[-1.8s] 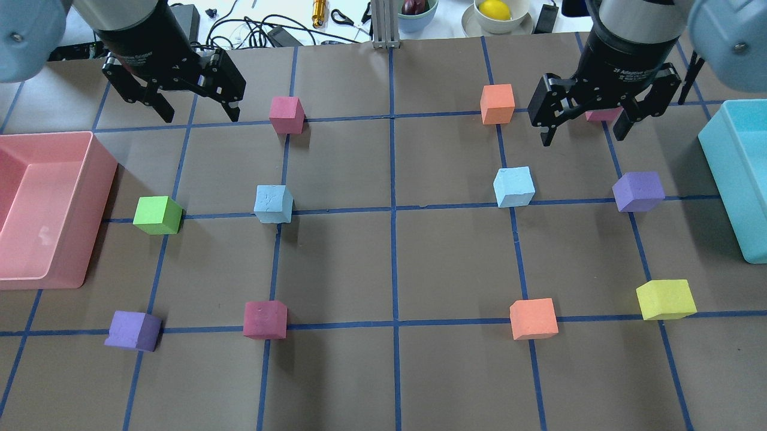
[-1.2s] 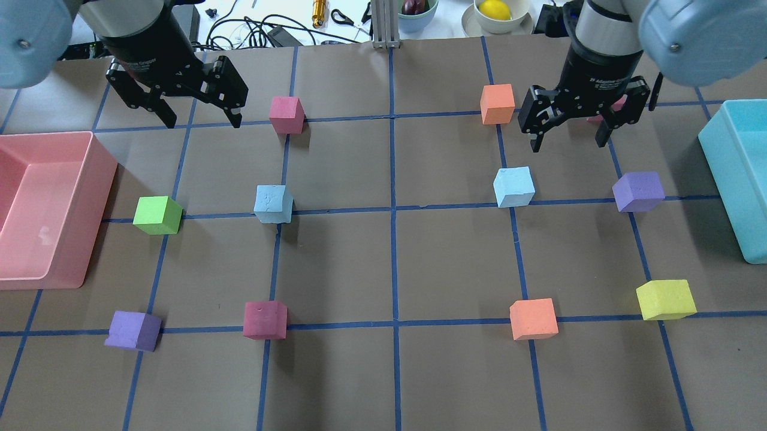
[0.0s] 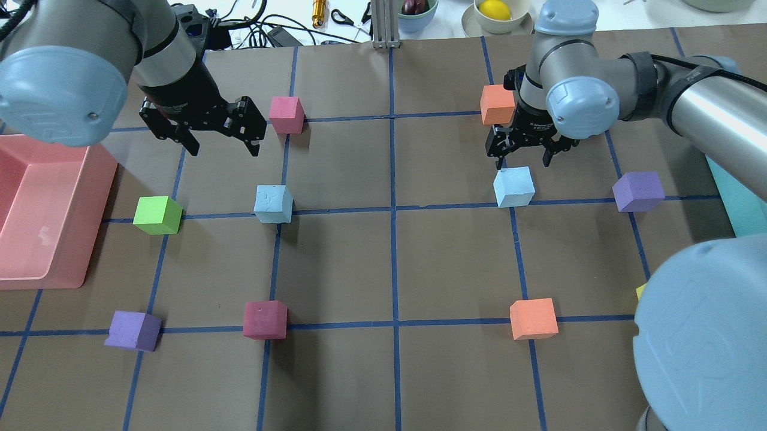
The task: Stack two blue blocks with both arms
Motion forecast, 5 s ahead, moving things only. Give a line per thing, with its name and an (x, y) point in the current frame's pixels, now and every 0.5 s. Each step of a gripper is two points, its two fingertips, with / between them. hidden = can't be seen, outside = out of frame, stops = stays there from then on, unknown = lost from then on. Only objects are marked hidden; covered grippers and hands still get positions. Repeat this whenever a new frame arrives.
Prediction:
light blue block: (514, 187) (514, 187) (514, 187) (502, 153) (444, 121) (408, 114) (398, 117) stops
light blue block: (273, 204) (273, 204) (273, 204) (273, 204) (273, 204) (273, 204) (273, 204) (273, 204) (274, 204) (273, 194) (271, 174)
robot's left gripper: (200, 152)/(255, 152) (203, 157)/(258, 158) (206, 156)/(259, 157) (229, 174)/(275, 174) (241, 192)/(285, 193) (249, 205)/(291, 206) (255, 210)/(295, 211) (257, 207)/(294, 207) (260, 204)/(290, 205) (262, 189)/(284, 189) (262, 174)/(283, 175)
robot's right gripper: (500, 166)/(544, 164) (498, 186)/(539, 185) (502, 189)/(529, 188) (488, 154)/(514, 154) (432, 121)/(457, 122) (396, 114)/(420, 115) (387, 119)/(411, 119) (387, 122)/(410, 123) (385, 121)/(408, 122) (383, 121)/(409, 122) (377, 109)/(416, 111)

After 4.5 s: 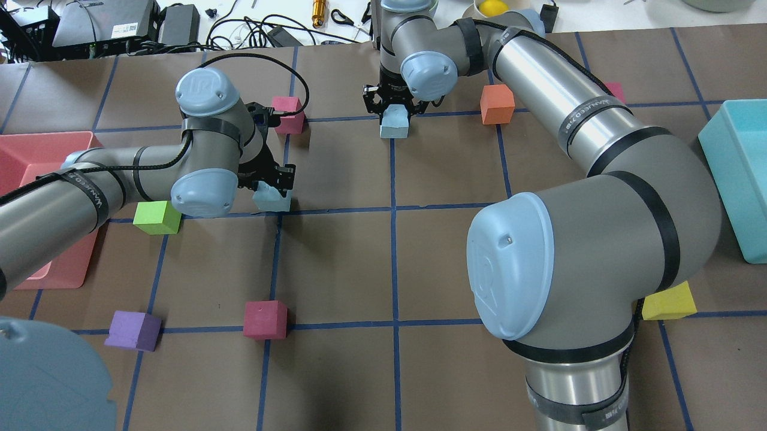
light blue block: (273, 194) (271, 174) (276, 155) (316, 100) (351, 83) (377, 88) (384, 95) (390, 101) stops
robot's left gripper: (262, 189)/(284, 189) (262, 174)/(283, 175) (267, 144)/(290, 145) (301, 94)/(324, 94) (356, 83)/(379, 81) (375, 94)/(397, 92) (377, 96)/(398, 95) (380, 100)/(401, 99) (374, 101)/(409, 100) (334, 66)/(378, 66) (265, 63)/(318, 61)
robot's right gripper: (383, 121)/(409, 122) (377, 109)/(416, 111) (403, 93)/(447, 95) (474, 86)/(526, 84) (508, 134)/(566, 131) (513, 151)/(572, 148) (514, 148)/(573, 146) (516, 146)/(576, 144) (519, 142)/(581, 140) stops

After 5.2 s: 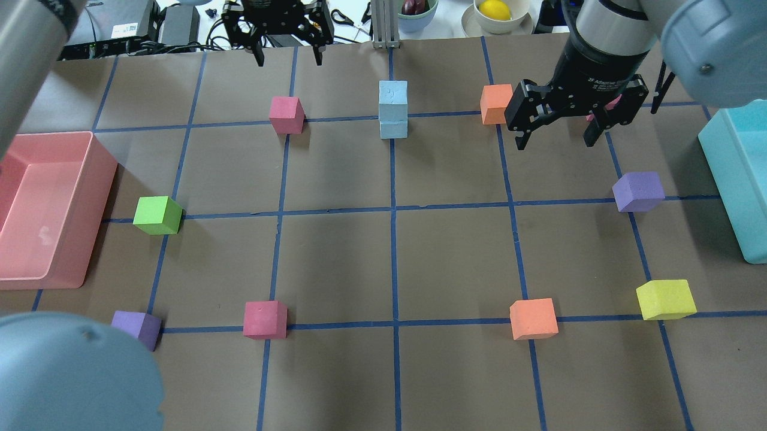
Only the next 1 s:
robot's left gripper: (242, 76)/(297, 75) (212, 125)/(269, 124) (193, 114)/(253, 112)

